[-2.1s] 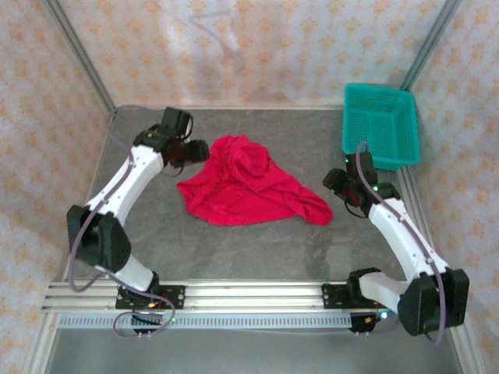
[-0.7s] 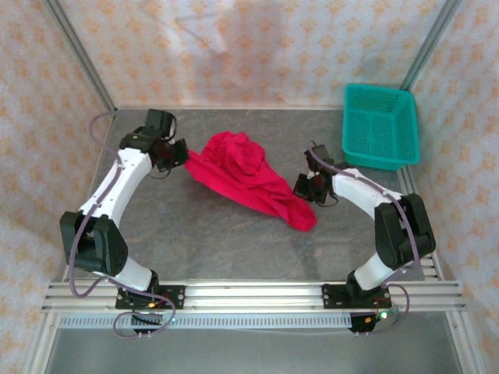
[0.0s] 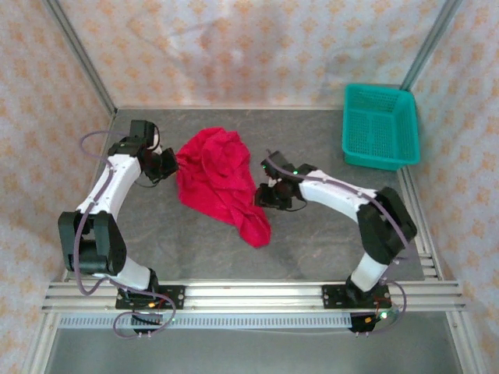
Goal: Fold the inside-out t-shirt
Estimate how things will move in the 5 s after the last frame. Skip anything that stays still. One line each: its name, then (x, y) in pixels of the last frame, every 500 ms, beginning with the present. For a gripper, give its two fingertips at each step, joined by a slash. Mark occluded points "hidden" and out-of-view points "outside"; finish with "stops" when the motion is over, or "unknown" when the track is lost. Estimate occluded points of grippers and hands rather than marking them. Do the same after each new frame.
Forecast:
red t-shirt: (221, 182) (220, 182) (220, 182) (233, 166) (245, 149) (253, 145) (241, 186) (239, 191) (238, 195) (240, 187) (245, 182)
robot's left gripper: (176, 170)/(176, 170) (177, 175)/(177, 174) (177, 176)/(177, 175) (155, 150)/(156, 149) (127, 111)/(127, 110) (99, 84)/(99, 84) (165, 135)/(172, 127) (159, 188)/(172, 180) (164, 226)/(173, 220) (165, 195)/(165, 194) (129, 157)/(129, 156)
robot's right gripper: (259, 203)/(269, 205) (235, 218)/(244, 219) (234, 220)/(237, 220) (267, 148)/(267, 148) (344, 98)/(345, 98) (385, 89)/(386, 89) (311, 110)/(320, 113) (290, 162)/(308, 165) (292, 232)/(312, 234) (291, 226)/(292, 226) (339, 171)/(339, 172)

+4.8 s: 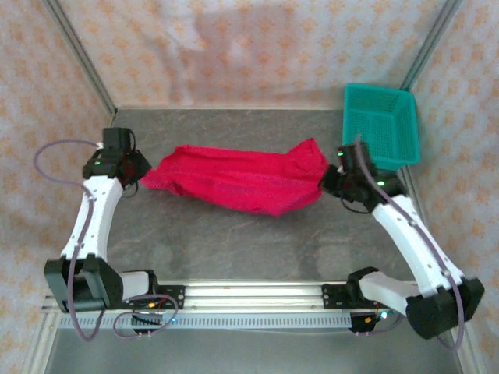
red t-shirt: (242, 176) (249, 192) (251, 196) (252, 199) stops
robot's left gripper: (138, 171)/(139, 170) (124, 153)/(125, 152) (146, 166)/(160, 160) (229, 194)/(241, 192) (244, 199)/(257, 196) (261, 198)/(262, 198) (252, 189)/(253, 189) (256, 200)/(256, 200) (256, 203)/(256, 203) (252, 205)/(252, 205) (250, 205)/(251, 205)
robot's right gripper: (324, 182)/(325, 183) (341, 175)/(341, 175) (312, 169)/(326, 175) (290, 202)/(303, 207) (290, 186)/(290, 186) (291, 184)/(292, 184) (298, 172)/(298, 172) (287, 169)/(293, 173) (290, 186)/(290, 186) (273, 172)/(274, 172) (287, 188)/(297, 192)

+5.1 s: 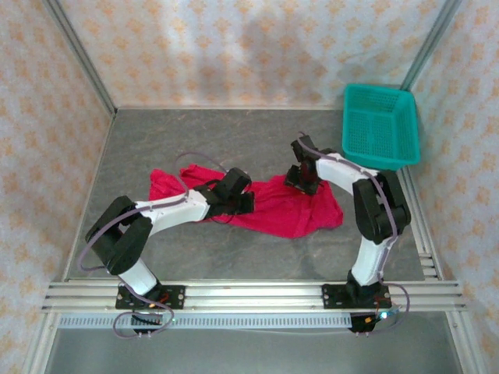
robot's left gripper: (250, 205)/(251, 205) (252, 203)/(252, 203) (252, 203)/(252, 203) (252, 204)/(253, 204) (252, 202)/(252, 202) (246, 199)/(256, 200) (256, 177)/(267, 179) (267, 180)/(270, 181) (258, 175)/(259, 175) stops
robot's right gripper: (289, 185)/(302, 190) (284, 181)/(296, 188) (284, 177)/(290, 181) (283, 186)/(289, 189) (282, 163)/(283, 163) (280, 165)/(291, 171) (299, 177)/(301, 178) (297, 188)/(300, 190) (274, 178)/(283, 185) (270, 170)/(279, 178) (276, 175)/(277, 176)

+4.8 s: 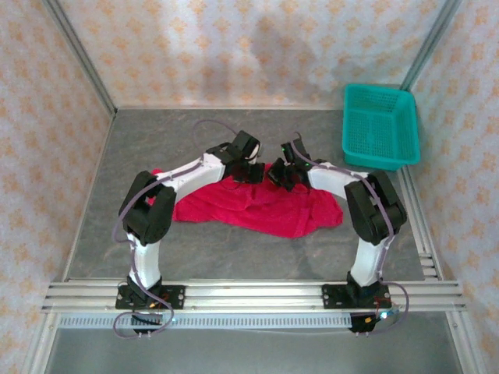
robot's left gripper: (259, 178)/(260, 178) (260, 168)/(261, 168) (261, 183)/(261, 183) (260, 183)/(261, 183) (237, 183)/(245, 181) (223, 192)/(225, 191) (198, 184)/(210, 179) (168, 189)/(183, 180) (166, 197)/(178, 190) (151, 191)/(158, 183) (159, 186)/(159, 186)
robot's right gripper: (269, 178)/(269, 178) (296, 207)/(296, 207) (297, 209)/(302, 212) (273, 201)/(283, 206) (278, 192)/(279, 193) (296, 163)/(296, 164) (310, 163)/(316, 169) (270, 164)/(281, 168) (275, 172)/(281, 174) (282, 171)/(282, 171) (281, 170)/(282, 170)

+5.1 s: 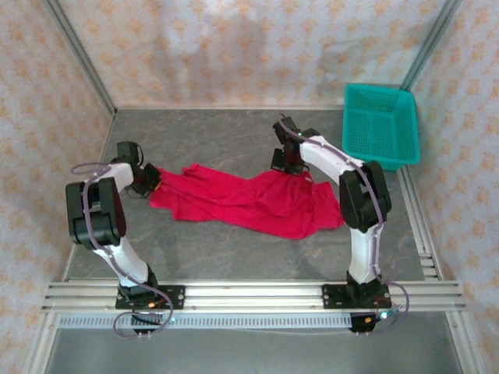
red t-shirt: (254, 201) (239, 125) (243, 140) (247, 156) (248, 177) (247, 192) (247, 190) (247, 178) stops
robot's left gripper: (158, 183)/(158, 183) (117, 81)/(117, 80) (112, 69)/(112, 68) (105, 91)/(105, 91) (138, 106)/(138, 105) (160, 137)/(169, 128) (194, 195)/(201, 190) (184, 165)/(190, 161) (169, 210)/(176, 206) (173, 228)/(178, 226) (176, 225)/(181, 223)
robot's right gripper: (282, 170)/(283, 170) (327, 77)/(328, 77) (352, 59)/(353, 59) (378, 83)/(378, 83) (341, 78)/(341, 78) (293, 110)/(304, 119) (286, 176)/(298, 182) (302, 164)/(313, 170) (307, 191)/(323, 197) (311, 204)/(326, 211) (308, 205)/(324, 211)

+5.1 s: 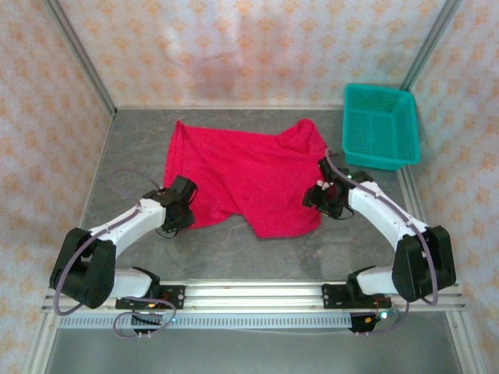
red t-shirt: (247, 176) (247, 176) (247, 176) (247, 176) (247, 176) (247, 176) (247, 176) (245, 174) (235, 168) stops
robot's left gripper: (177, 224)/(183, 222) (173, 225)/(176, 225) (171, 226)/(179, 224) (176, 226)/(181, 225) (175, 225)/(177, 224) (173, 224)/(181, 223) (176, 225)/(176, 225) (165, 197)/(166, 197) (184, 211)/(194, 208) (195, 211)/(205, 211) (194, 222)/(204, 224)
robot's right gripper: (308, 205)/(323, 211) (306, 205)/(321, 211) (306, 204)/(321, 211) (305, 205)/(321, 211) (305, 205)/(320, 211) (305, 205)/(320, 211) (304, 213)/(320, 219) (302, 205)/(302, 205) (310, 136)/(310, 137) (291, 153)/(303, 159) (299, 169)/(312, 175)

